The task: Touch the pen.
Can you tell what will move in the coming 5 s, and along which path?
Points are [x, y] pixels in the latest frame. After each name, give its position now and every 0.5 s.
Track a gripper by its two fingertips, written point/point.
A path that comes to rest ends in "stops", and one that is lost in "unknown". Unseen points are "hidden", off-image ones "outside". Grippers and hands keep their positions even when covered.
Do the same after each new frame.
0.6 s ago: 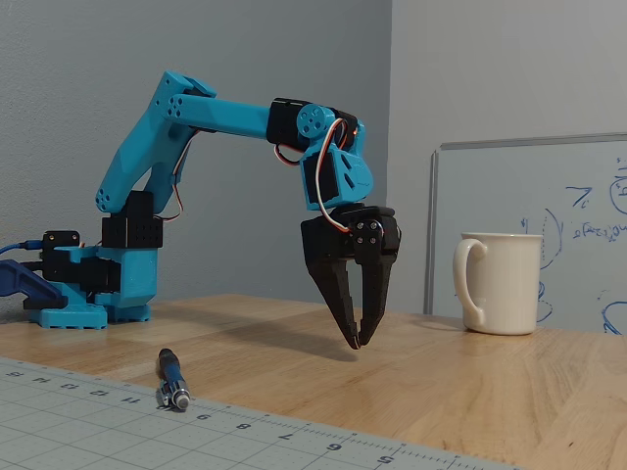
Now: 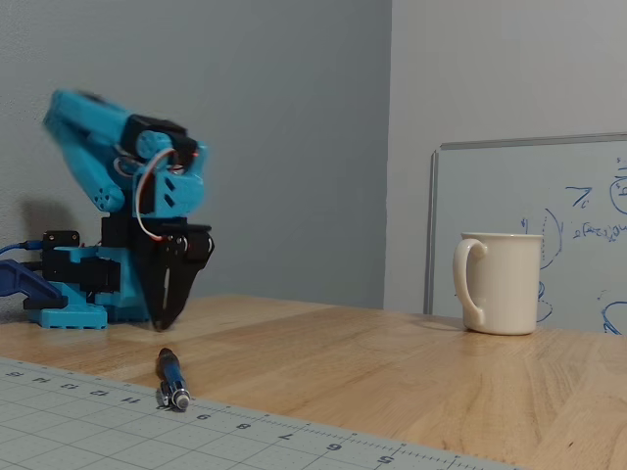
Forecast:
blue and black pen: [172, 378] [172, 378] [172, 378] [173, 378] [176, 378] [179, 378] [188, 376] [199, 374] [210, 372] stops
gripper: [162, 334]/[162, 334] [204, 324]/[204, 324] [226, 292]/[226, 292] [258, 256]/[258, 256] [230, 310]/[230, 310] [164, 372]/[164, 372] [197, 378]/[197, 378] [206, 376]/[207, 376] [235, 366]/[236, 365] stops

